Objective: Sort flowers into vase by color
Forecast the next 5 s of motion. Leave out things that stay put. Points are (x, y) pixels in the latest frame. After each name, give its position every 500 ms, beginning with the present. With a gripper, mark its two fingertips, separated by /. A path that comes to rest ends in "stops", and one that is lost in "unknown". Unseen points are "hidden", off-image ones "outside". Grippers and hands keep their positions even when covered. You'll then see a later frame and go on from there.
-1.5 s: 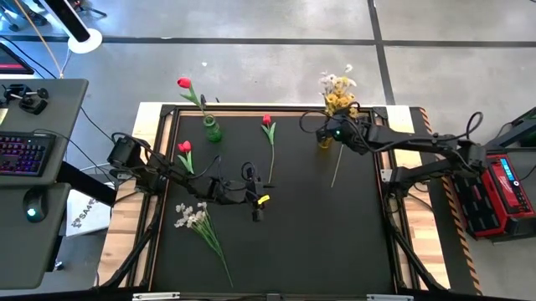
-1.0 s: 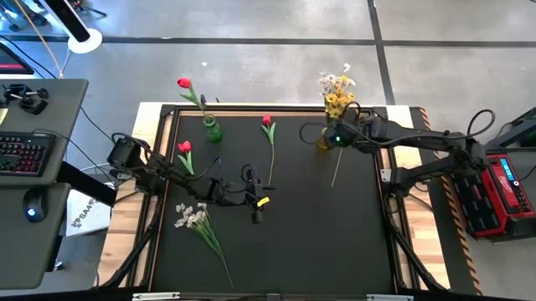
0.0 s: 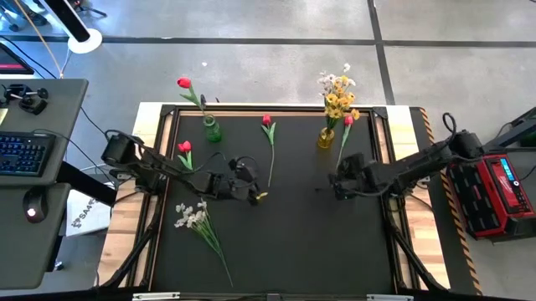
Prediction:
red tulip: (343, 148) (343, 151) (344, 154) (347, 158) (347, 170) (322, 192) (300, 210) (290, 217) (288, 216) (285, 216) (271, 208)
left gripper: (261, 190)/(257, 203) (263, 185)/(260, 204) (265, 181)/(263, 204) (267, 178)/(265, 205) (266, 181)/(263, 207) (263, 191)/(257, 212) (266, 200)/(259, 219) (278, 203)/(271, 224) (283, 205)/(277, 222) (280, 209)/(278, 217) (277, 203)/(277, 207)
right gripper: (344, 162)/(330, 173) (345, 159)/(334, 167) (345, 156)/(338, 160) (348, 156)/(344, 157) (348, 169)/(344, 170) (322, 192)/(320, 195) (299, 209)/(297, 212) (287, 214)/(286, 217) (286, 213)/(285, 217) (286, 211)/(284, 218) (294, 199)/(289, 214)

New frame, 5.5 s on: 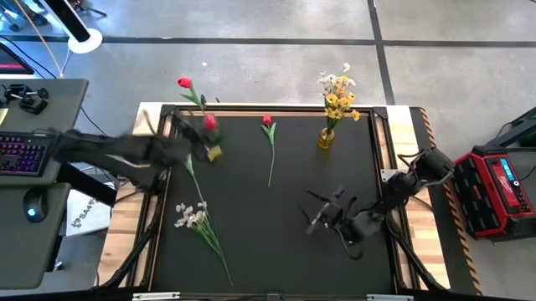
red tulip: (210, 137) (196, 107) (198, 101) (202, 101) (195, 101) (198, 100) (202, 101) stops
left gripper: (209, 139)/(211, 141) (201, 112)/(204, 115) (203, 108)/(206, 111) (206, 108)/(208, 111) (199, 109)/(202, 111) (202, 107)/(205, 110) (193, 100)/(202, 112) (192, 121)/(200, 137) (187, 160)/(197, 172) (186, 173)/(201, 182) (189, 176)/(206, 182)
right gripper: (303, 189)/(296, 201) (285, 193)/(281, 207) (284, 194)/(281, 208) (284, 195)/(281, 208) (284, 195)/(281, 208) (284, 195)/(280, 208) (284, 195)/(280, 208) (283, 197)/(279, 209) (283, 199)/(282, 212) stops

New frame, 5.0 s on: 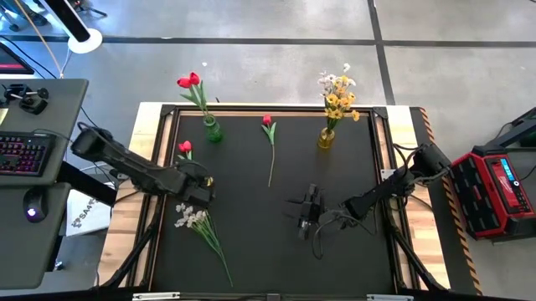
red tulip: (193, 173) (193, 173) (192, 171) (197, 167) (201, 148) (203, 119) (203, 95) (206, 92) (211, 97) stops
left gripper: (189, 176)/(206, 182) (190, 176)/(205, 178) (193, 173)/(196, 174) (196, 170)/(199, 171) (199, 149)/(202, 150) (203, 116)/(206, 118) (200, 90)/(203, 92) (203, 85)/(207, 87) (204, 83)/(211, 88) (200, 82)/(210, 90) (200, 102)/(206, 112)

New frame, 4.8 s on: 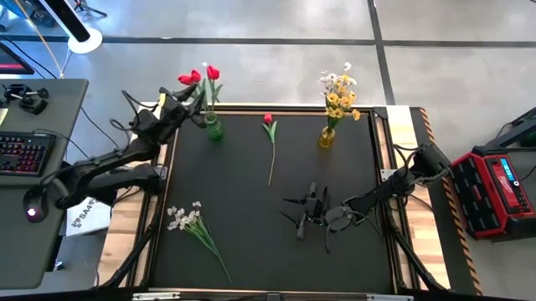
white flower bunch: (198, 234) (198, 234) (198, 234) (198, 234) (198, 234) (198, 233) (198, 229) (207, 222) (217, 214) (221, 196) (225, 182)
left gripper: (196, 83)/(205, 92) (206, 132)/(208, 143) (217, 181)/(211, 194) (227, 230)/(214, 245) (222, 239)/(204, 253) (213, 238)/(200, 249) (209, 237)/(205, 240) (217, 227)/(214, 229) (225, 216)/(223, 218) (230, 201)/(227, 204) (236, 190)/(234, 193)
right gripper: (282, 199)/(280, 212) (286, 193)/(283, 206) (290, 187)/(286, 200) (293, 181)/(290, 195) (290, 171)/(289, 183) (293, 167)/(291, 180) (295, 172)/(291, 185) (294, 174)/(291, 187) (292, 176)/(291, 189) (291, 178)/(289, 191) (290, 181)/(288, 194)

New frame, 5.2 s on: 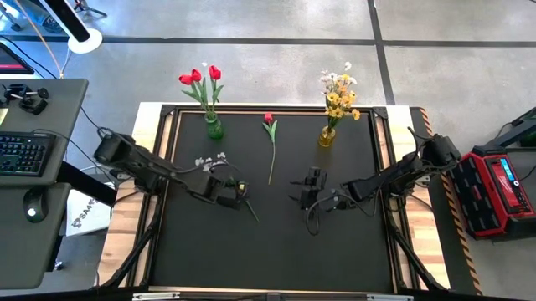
white flower bunch: (225, 181) (225, 181) (235, 183) (255, 175) (272, 155) (274, 158) (274, 168) (276, 173) (278, 178) (294, 175) (324, 159)
left gripper: (238, 189)/(235, 191) (239, 190)/(236, 192) (239, 192)/(237, 195) (251, 185)/(250, 189) (267, 173)/(267, 177) (270, 176)/(270, 179) (270, 183)/(269, 186) (269, 181)/(268, 191) (269, 179)/(267, 196) (265, 177)/(263, 192) (263, 179)/(261, 192)
right gripper: (290, 182)/(288, 196) (290, 183)/(288, 196) (293, 184)/(292, 197) (299, 193)/(298, 206) (301, 201)/(301, 215) (293, 187)/(291, 201) (281, 183)/(278, 201) (276, 184)/(274, 196) (271, 185)/(270, 190) (286, 183)/(285, 186) (316, 169)/(314, 171)

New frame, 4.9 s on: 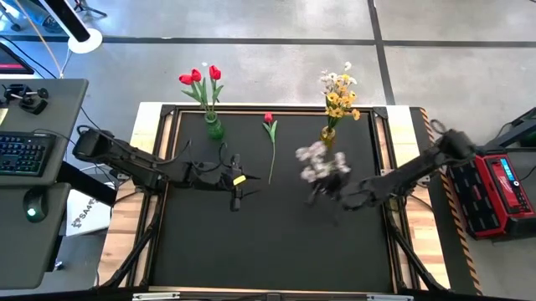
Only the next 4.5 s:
white flower bunch: (322, 166) (335, 135) (343, 114) (343, 112) (344, 111) (342, 112) (343, 122) (343, 132) (340, 138) (338, 141)
left gripper: (262, 178)/(260, 191) (265, 185)/(264, 198) (267, 189)/(265, 202) (267, 189)/(265, 202) (267, 189)/(265, 202) (267, 189)/(265, 202) (265, 181)/(267, 193) (264, 172)/(269, 182) (275, 161)/(272, 174) (281, 149)/(268, 158)
right gripper: (313, 175)/(312, 177) (326, 145)/(324, 147) (334, 126)/(331, 129) (333, 126)/(331, 128) (333, 124)/(330, 127) (333, 123)/(325, 131) (337, 135)/(325, 145) (337, 153)/(325, 164) (320, 181)/(313, 191) (311, 193)/(305, 203)

